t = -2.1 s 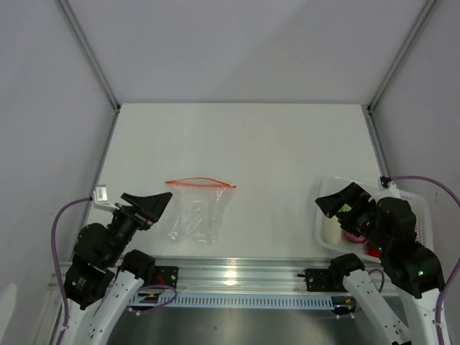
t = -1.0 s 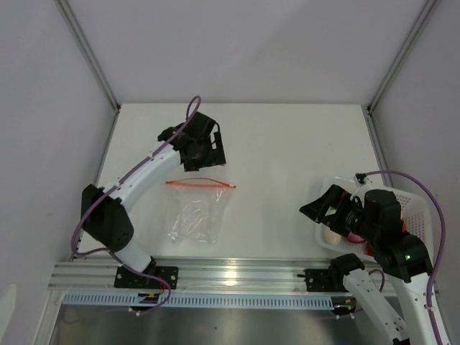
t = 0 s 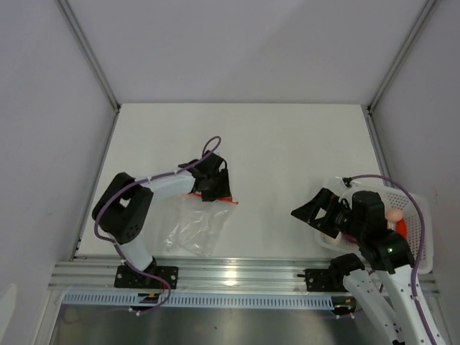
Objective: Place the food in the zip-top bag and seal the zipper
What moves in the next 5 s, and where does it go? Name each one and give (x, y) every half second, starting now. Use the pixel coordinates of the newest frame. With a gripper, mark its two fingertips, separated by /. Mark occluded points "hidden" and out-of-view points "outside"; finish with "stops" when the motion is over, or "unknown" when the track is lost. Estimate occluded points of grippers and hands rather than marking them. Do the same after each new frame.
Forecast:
clear zip-top bag with orange zipper: (197, 221) (194, 226) (194, 226) (190, 230) (208, 204) (231, 198) (245, 198) (270, 182) (277, 204) stops
robot's left gripper: (217, 200)/(231, 197) (212, 186)/(232, 183) (202, 179)/(220, 175) (200, 185)/(216, 181) (202, 190)/(218, 186) (213, 195)/(226, 191) (211, 190)/(225, 185) (220, 202)/(232, 193) (230, 202)/(241, 191) (229, 216)/(237, 204) (229, 203)/(234, 192)
robot's right gripper: (292, 212)/(309, 222) (256, 211)/(273, 220) (236, 206)/(248, 214) (224, 214)/(225, 215) (236, 182)/(236, 182) (256, 199)/(256, 199) (270, 178)/(270, 178) (271, 186)/(271, 186) (262, 214)/(262, 214) stops

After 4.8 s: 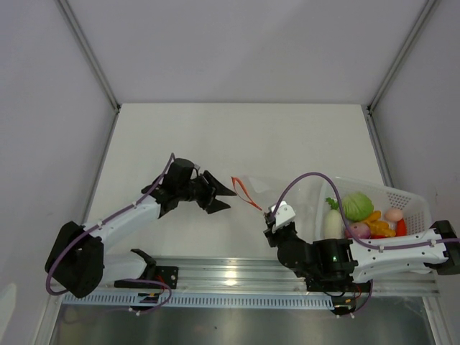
clear zip-top bag with orange zipper: (277, 203) (277, 202) (279, 200) (279, 200) (279, 199) (256, 185) (241, 183) (244, 189) (252, 190) (261, 193) (263, 195)
robot's left gripper: (230, 205)/(235, 194) (231, 203)/(236, 192) (234, 199)/(239, 188) (233, 197)/(239, 186) (246, 192)/(247, 190) (242, 177)/(242, 177) (233, 174)/(233, 174) (239, 184)/(239, 184) (240, 182)/(240, 182) (248, 185)/(248, 185) (258, 188)/(258, 188)
robot's right gripper: (265, 214)/(265, 214) (265, 214)/(265, 214) (265, 214)/(265, 214) (267, 213)/(267, 213) (265, 213)/(265, 213) (254, 217)/(282, 209) (270, 184)/(285, 185) (244, 185)/(261, 188) (257, 198)/(257, 198) (288, 201)/(288, 201) (282, 197)/(308, 204)

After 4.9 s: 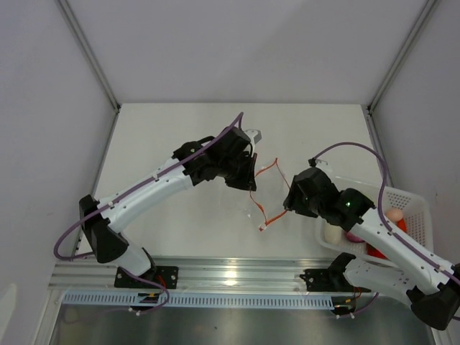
green cabbage: hidden (356, 206) (356, 206) (356, 206) (355, 206) (353, 204) (343, 187) (297, 175) (284, 173) (281, 179) (278, 187)
robot's left gripper: (255, 188)/(255, 188) (262, 184)/(262, 184) (256, 178)/(256, 178) (262, 180)/(262, 180) (265, 181)/(265, 181) (267, 181)/(267, 181) (264, 182)/(264, 182) (265, 184)/(265, 184) (266, 182)/(266, 182) (266, 181)/(266, 181) (270, 184)/(270, 184)
robot's right gripper: (284, 202)/(300, 206) (308, 180)/(330, 196) (345, 180)/(363, 202) (356, 198)/(372, 221) (354, 198)/(369, 219) (350, 196)/(362, 211) (348, 186)/(357, 194) (296, 171)/(307, 176) (282, 168)/(293, 173) (280, 174)/(291, 181) (277, 182)/(288, 189)

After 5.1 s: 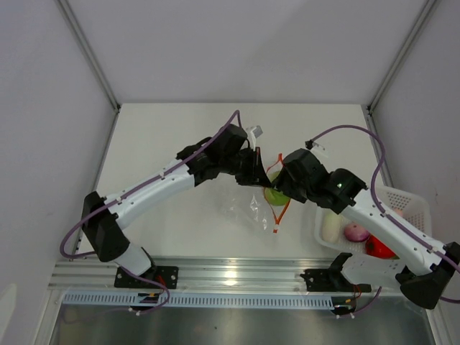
clear zip-top bag with orange zipper: (255, 200) (259, 202) (263, 203) stops
green cabbage: (277, 189) (259, 209) (252, 219) stops
white radish with green leaves: (331, 222) (331, 222) (331, 222) (331, 222) (331, 217) (331, 212) (332, 213) (333, 212) (332, 213) (332, 213) (339, 185)
robot's right gripper: (274, 184)/(287, 190) (274, 179)/(300, 188) (290, 184)/(317, 194) (331, 204)/(351, 224) (321, 208)/(342, 223) (324, 212)/(337, 222) (335, 208)/(336, 209) (330, 203)/(343, 214) (325, 214)/(337, 224) (325, 213)/(335, 222) (333, 182)/(345, 192)

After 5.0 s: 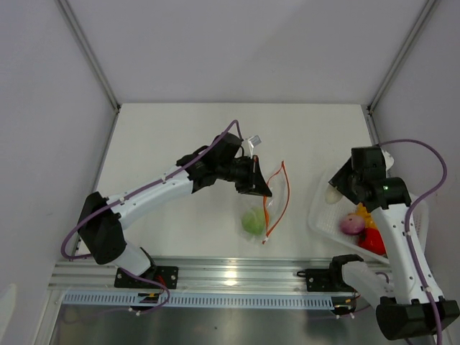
clear zip-top bag with orange zipper: (264, 206) (264, 206) (264, 206) (262, 203) (262, 204) (262, 205) (262, 207) (261, 206) (262, 202) (262, 201) (271, 185)
green cabbage: (254, 221) (254, 221) (254, 221) (254, 221) (254, 221) (253, 221) (253, 221) (253, 220) (254, 219) (254, 218) (271, 199)
white radish with green leaves: (340, 185) (298, 184) (274, 190) (272, 208) (273, 207) (273, 200) (270, 195) (268, 194) (267, 191) (267, 190) (273, 176)
robot's left gripper: (271, 194)/(271, 194) (270, 194)/(270, 194) (269, 194)/(269, 194) (264, 192)/(264, 192) (264, 192)/(264, 192) (264, 191)/(264, 191) (266, 193)/(266, 193) (267, 193)/(267, 193) (266, 187)/(266, 187) stops
robot's right gripper: (333, 182)/(345, 192) (285, 190)/(299, 193) (269, 195)/(280, 200) (268, 212)/(278, 219) (272, 212)/(282, 221) (270, 200)/(281, 209) (262, 180)/(281, 195) (297, 171)/(319, 183) (290, 191)/(311, 199) (273, 203)/(285, 206) (272, 175)/(272, 175)

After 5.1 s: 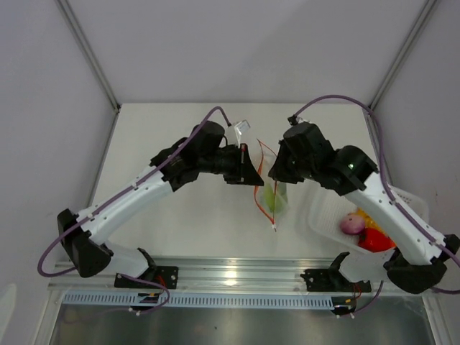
clear zip-top bag with orange zipper: (272, 183) (275, 203) (266, 201) (265, 196) (267, 197) (251, 197) (231, 186) (240, 193) (242, 193) (244, 195) (244, 198)
green cabbage: (273, 197) (279, 212) (255, 215) (259, 211) (272, 213) (253, 207) (215, 198) (227, 210) stops
white radish with green leaves: (273, 174) (277, 192) (271, 193) (269, 188) (277, 190) (259, 184) (226, 178) (234, 188) stops
robot's left gripper: (263, 183)/(263, 183) (259, 195)/(259, 195) (264, 184)/(264, 184) (260, 180)/(260, 180) (250, 184)/(250, 184) (231, 193)/(231, 193) (243, 172)/(243, 172) (249, 180)/(249, 180) (254, 179)/(254, 179) (255, 181)/(255, 181) (258, 186)/(258, 186)
robot's right gripper: (271, 173)/(271, 173) (279, 200)/(279, 200) (289, 199)/(289, 199) (283, 196)/(283, 196) (270, 175)/(270, 175) (248, 192)/(248, 192) (261, 183)/(265, 184) (277, 176)/(302, 183) (340, 172)/(361, 193) (391, 210)/(401, 238) (381, 226)/(385, 252)

